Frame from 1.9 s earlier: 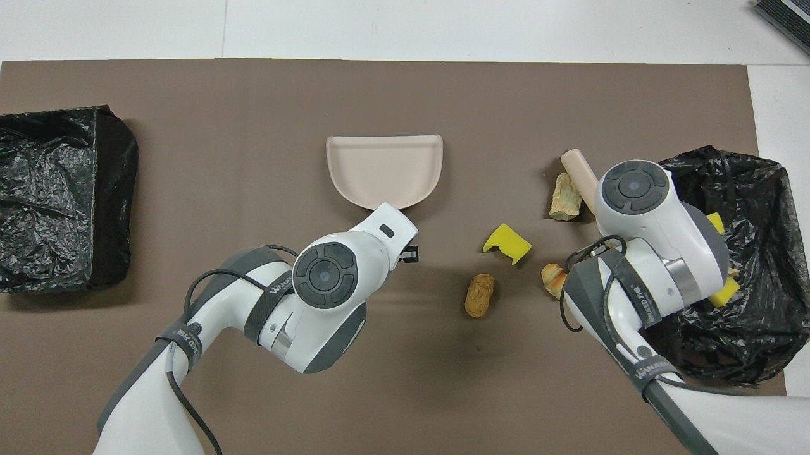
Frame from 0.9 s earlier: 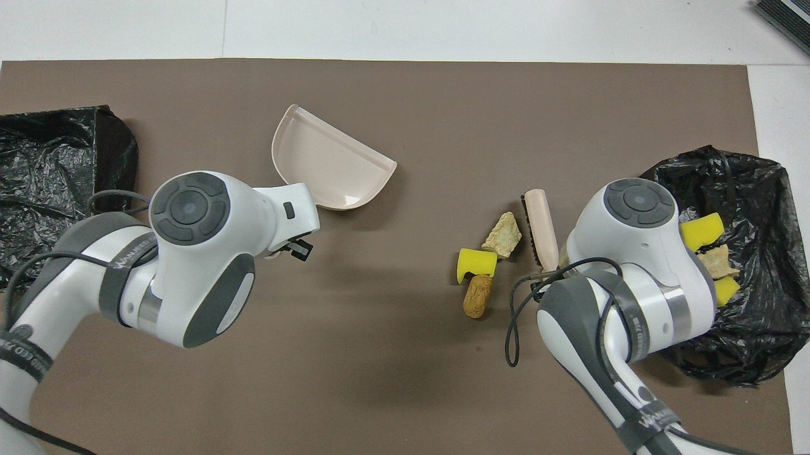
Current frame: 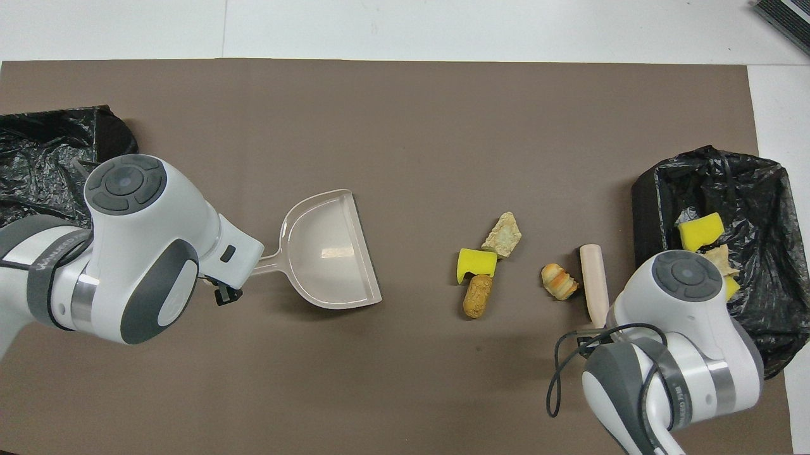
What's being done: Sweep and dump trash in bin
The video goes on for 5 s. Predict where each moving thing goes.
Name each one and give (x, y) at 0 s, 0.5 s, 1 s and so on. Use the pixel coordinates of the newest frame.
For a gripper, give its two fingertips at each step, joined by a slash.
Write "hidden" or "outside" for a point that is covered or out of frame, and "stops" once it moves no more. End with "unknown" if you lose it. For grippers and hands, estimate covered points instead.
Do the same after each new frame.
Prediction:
beige dustpan: (316, 253) (340, 266) (346, 265) (347, 265) (346, 264) (346, 264) stops
beige hand brush: (601, 318) (534, 332) (498, 337) (437, 343) (399, 340) (482, 312) (577, 274) (565, 274) (475, 291) (405, 301) (376, 307)
yellow sponge piece: (476, 264) (476, 264) (458, 257) (422, 240) (414, 236) (414, 236) (414, 236) (414, 236) (402, 235) (373, 233) (355, 228)
brown oval nugget: (477, 296) (477, 296) (460, 302) (412, 298) (361, 297) (347, 296) stops
small striped croissant: (558, 281) (510, 279) (481, 281) (430, 276) (381, 270) (369, 267) (368, 267) (368, 267) (366, 267) (361, 267) (353, 264)
pale bread chunk: (501, 235) (501, 235) (501, 235) (501, 235) (501, 235) (501, 235) (501, 235) (487, 237) (445, 245) (389, 260) (362, 270)
robot's left gripper: (236, 280)/(231, 264) (257, 289)/(254, 272) (265, 290)/(263, 274) (266, 290)/(263, 274) (265, 288)/(263, 272) (264, 288)/(262, 271) (264, 287)/(261, 271) (264, 287)/(261, 270) (265, 285)/(262, 268) stops
robot's right gripper: (613, 359)/(599, 359) (544, 376)/(530, 375) (501, 382)/(488, 380) (438, 387)/(425, 385) (383, 384)/(370, 381) (496, 370)/(481, 372) (628, 312)/(612, 315) (579, 307)/(566, 310) (488, 326)/(475, 328) (406, 344)/(394, 344) (379, 355)/(366, 356)

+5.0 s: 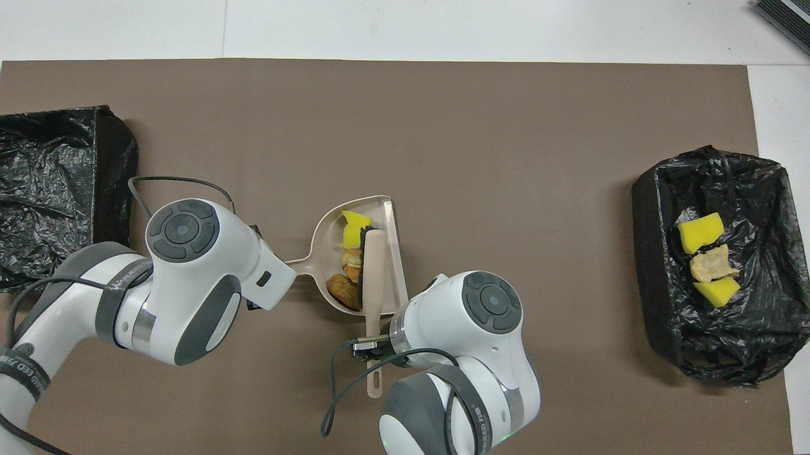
beige dustpan: (344, 258) (346, 251) (343, 251) (344, 255) (346, 259) (344, 258) (340, 254) (326, 243) (296, 227) (215, 201) (128, 184)
beige hand brush: (373, 307) (426, 308) (496, 303) (501, 313) (447, 325) (398, 332) (384, 337) (413, 365) (425, 377) (403, 375) (403, 379)
yellow sponge piece: (354, 229) (362, 221) (363, 220) (365, 225) (368, 230) (366, 229) (363, 225) (346, 213) (315, 197) (235, 170) (153, 153)
brown oval nugget: (346, 292) (346, 284) (343, 283) (345, 287) (348, 291) (346, 289) (343, 286) (328, 276) (298, 262) (216, 244) (131, 228)
small striped croissant: (353, 264) (359, 257) (358, 257) (360, 261) (363, 265) (360, 264) (355, 259) (338, 248) (309, 234) (230, 211) (145, 195)
pale bread chunk: (358, 269) (427, 278) (447, 281) (443, 283) (439, 284) hidden hidden (359, 263) (336, 253) (256, 234) (171, 216)
robot's left gripper: (266, 280)/(264, 263) (265, 270)/(264, 254) (259, 266)/(258, 249) (263, 270)/(263, 253) (267, 273)/(267, 256) (267, 273)/(267, 257) (266, 269)/(266, 253) (246, 263)/(245, 247) (212, 252)/(211, 235) (123, 236)/(122, 217) (28, 221)/(29, 202)
robot's right gripper: (377, 355)/(364, 356) (439, 362)/(425, 366) (526, 337)/(512, 340) (518, 357)/(505, 361) (452, 369)/(440, 371) (390, 381)/(378, 381) (370, 383)/(356, 384) (429, 424)/(413, 425) (436, 431)/(421, 432) (409, 422)/(395, 423) (414, 427)/(401, 427)

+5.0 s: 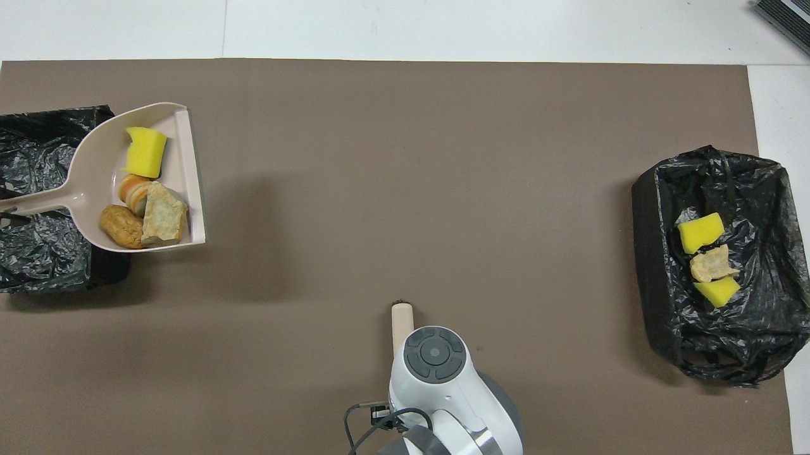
beige dustpan: (120, 182) (60, 184) (16, 194) (3, 184) (3, 158) hidden hidden (14, 177) (76, 184) (181, 215) (248, 201)
beige hand brush: (404, 379) (404, 369) (402, 360) stops
yellow sponge piece: (146, 152) (82, 154) (27, 169) (17, 177) (32, 171) (29, 174) (29, 174) (29, 174) hidden hidden hidden
brown oval nugget: (123, 226) (59, 229) (13, 236) hidden (4, 238) (5, 240) (4, 247) (4, 248) (4, 248) (4, 248) hidden
small striped croissant: (137, 193) (73, 195) (27, 202) hidden (19, 207) (23, 209) (23, 209) (23, 209) (23, 209) hidden hidden
pale bread chunk: (163, 215) (100, 217) (37, 229) (19, 232) (39, 228) (37, 229) (37, 229) (37, 229) (37, 229) (37, 229) hidden
robot's left gripper: (21, 220)/(23, 201) outside outside outside outside outside outside outside outside (72, 216)/(76, 198) (167, 231)/(162, 215)
robot's right gripper: (415, 426)/(401, 427) (414, 413)/(400, 414) (412, 404)/(399, 404) (430, 379)/(384, 382) (501, 276)/(451, 279) (603, 196)/(548, 202) (711, 186)/(646, 191) (784, 217)/(707, 220) (786, 228)/(711, 229) (781, 229)/(707, 231) (772, 237)/(699, 238)

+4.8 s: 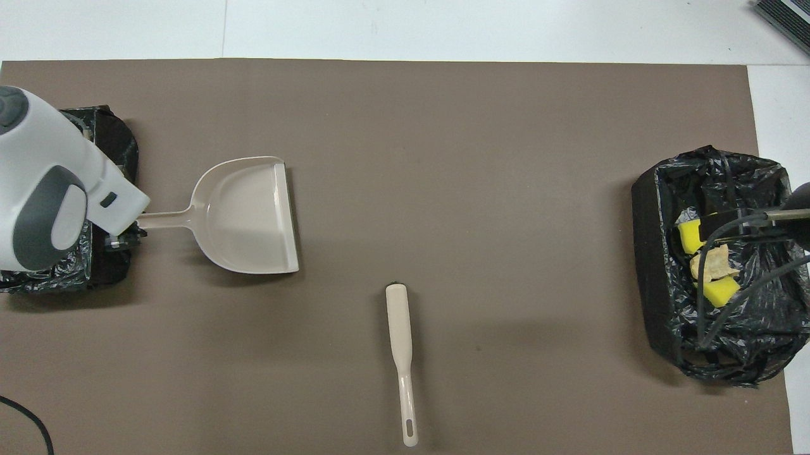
beige dustpan: (233, 216) (276, 172) (311, 160) (365, 171) (379, 186) (385, 192) stops
robot's left gripper: (136, 232)/(136, 215) (213, 227)/(201, 215) (284, 230)/(267, 225) (360, 240)/(344, 237) (392, 254)/(375, 254) (391, 248)/(344, 253) (318, 217)/(266, 222) (256, 194)/(204, 200) (197, 175)/(143, 183) (143, 173)/(80, 177) (102, 190)/(31, 190)
robot's right gripper: (778, 232)/(704, 233) (751, 247)/(678, 248) (769, 247)/(696, 247) (766, 248)/(695, 247) (770, 244)/(699, 247) stops

